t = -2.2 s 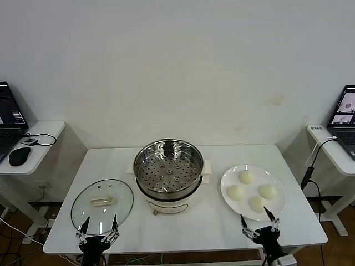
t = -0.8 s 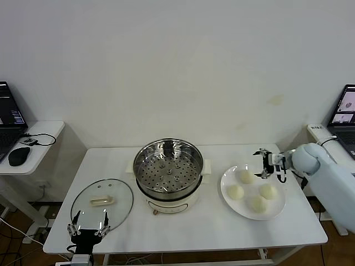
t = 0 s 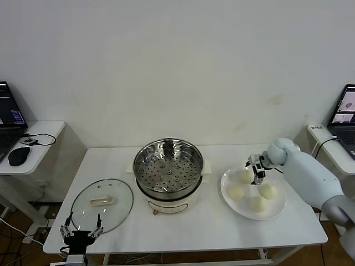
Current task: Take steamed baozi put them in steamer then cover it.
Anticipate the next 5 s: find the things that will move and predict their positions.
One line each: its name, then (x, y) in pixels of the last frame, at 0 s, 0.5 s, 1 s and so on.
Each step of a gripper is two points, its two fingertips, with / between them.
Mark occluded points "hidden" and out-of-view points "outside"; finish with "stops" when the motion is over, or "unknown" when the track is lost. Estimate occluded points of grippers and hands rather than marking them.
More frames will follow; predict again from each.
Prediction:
white baozi: (246, 177) (246, 176) (236, 160) (225, 143) (196, 140) (168, 148) (164, 156) stops
robot's left gripper: (73, 213)/(99, 214) (72, 213)/(98, 214) (70, 212)/(97, 213) (70, 210)/(97, 211) (64, 208)/(92, 208) (62, 208)/(90, 207) (62, 207)/(90, 207) (62, 207)/(90, 207) (64, 203)/(93, 203) (69, 202)/(97, 204) (67, 204)/(95, 205)
robot's right gripper: (246, 169)/(250, 185) (245, 171)/(249, 183) (244, 159)/(248, 171) (215, 130)/(219, 144) (171, 136)/(179, 148) (160, 150)/(171, 159) (158, 153)/(172, 160) (159, 150)/(175, 160) (178, 138)/(189, 156) (232, 150)/(239, 171) (245, 172)/(251, 192)

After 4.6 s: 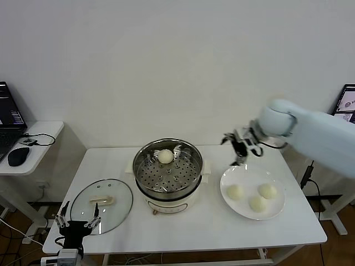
white baozi: (236, 192) (236, 192) (236, 192) (236, 192) (237, 187) (225, 162) (193, 145) (160, 155) (150, 168) stops
robot's left gripper: (70, 202)/(97, 204) (66, 204)/(94, 206) (63, 206)/(91, 207) (62, 206)/(90, 207) (62, 205)/(90, 206) (65, 201)/(93, 203) (59, 203)/(87, 204) (55, 203)/(84, 203) (54, 203)/(83, 203) (54, 200)/(83, 201) (61, 198)/(88, 200)
robot's right gripper: (238, 155)/(245, 176) (244, 175)/(250, 195) (236, 182)/(241, 200) (234, 186)/(238, 200) (237, 179)/(240, 190) (223, 143)/(226, 156) (175, 140)/(177, 153) (153, 157)/(154, 169) (151, 162)/(151, 177) (165, 147)/(168, 166) (218, 148)/(226, 168)

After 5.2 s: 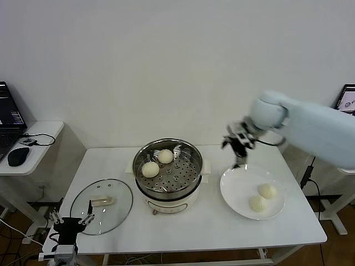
white baozi: (258, 204) (258, 204) (258, 204) (258, 203) (259, 199) (248, 167) (205, 149) (174, 162) (167, 177) (166, 180) (167, 181)
robot's left gripper: (63, 199)/(91, 201) (63, 202)/(90, 204) (60, 204)/(87, 206) (60, 204)/(88, 206) (61, 204)/(89, 206) (62, 201)/(90, 203) (57, 202)/(85, 203) (52, 202)/(81, 202) (52, 202)/(80, 202) (52, 199)/(81, 199) (56, 197)/(85, 198)
robot's right gripper: (238, 158)/(247, 178) (260, 182)/(268, 202) (259, 193)/(267, 212) (256, 197)/(261, 212) (257, 192)/(261, 205) (239, 150)/(243, 163) (188, 142)/(194, 155) (162, 166)/(172, 177) (161, 176)/(173, 185) (167, 159)/(183, 174) (218, 143)/(226, 162)

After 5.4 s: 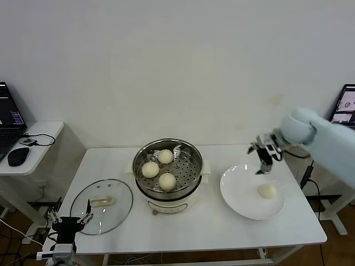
white baozi: (268, 191) (268, 191) (268, 191) (268, 191) (268, 183) (237, 154) (192, 146) (181, 158) (181, 165) stops
robot's right gripper: (255, 160)/(261, 180) (270, 178)/(276, 198) (268, 181)/(273, 200) (266, 184)/(269, 199) (267, 174)/(270, 187) (237, 142)/(239, 157) (190, 141)/(191, 156) (182, 153)/(182, 167) (183, 156)/(183, 173) (184, 143)/(182, 162) (195, 132)/(184, 150)

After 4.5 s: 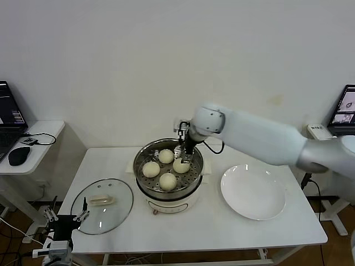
glass lid with cream handle: (102, 207) (102, 207) (102, 207) (102, 207) (102, 207) (102, 207) (102, 207) (99, 206) (85, 199) (95, 181) (121, 165)
robot's left gripper: (57, 197)/(85, 198) (65, 197)/(92, 198) (70, 193)/(95, 198) (82, 191)/(95, 205) (90, 192)/(97, 206) (95, 184)/(101, 198) (97, 184)/(101, 194) (97, 188)/(97, 189) (83, 181)/(83, 182) (77, 156)/(78, 157) (113, 143)/(114, 144)
robot's right gripper: (184, 143)/(182, 162) (195, 132)/(184, 150) (237, 141)/(218, 151) (285, 180)/(262, 182) (295, 204)/(270, 204) (294, 212)/(269, 212) (291, 215)/(266, 215) (288, 216)/(264, 216) (283, 216)/(259, 217) (275, 217)/(251, 219) (263, 218)/(240, 221)

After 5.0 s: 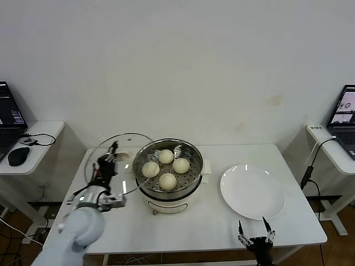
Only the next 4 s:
glass lid with cream handle: (121, 165) (154, 160) (169, 163) stops
robot's left gripper: (113, 143)/(114, 144) (149, 137)/(150, 139) (166, 141)/(167, 143) (167, 143)/(167, 144) (165, 142)/(166, 147) (152, 144)/(159, 159) (112, 177)/(135, 188) (93, 215)/(119, 216) (88, 228)/(113, 227)
robot's right gripper: (263, 218)/(240, 221) (260, 218)/(238, 221) (260, 219)/(238, 223) (257, 220)/(235, 225) (255, 221)/(233, 225) (255, 221)/(233, 226) (252, 221)/(230, 226) (253, 223)/(231, 229) (254, 227)/(232, 233)

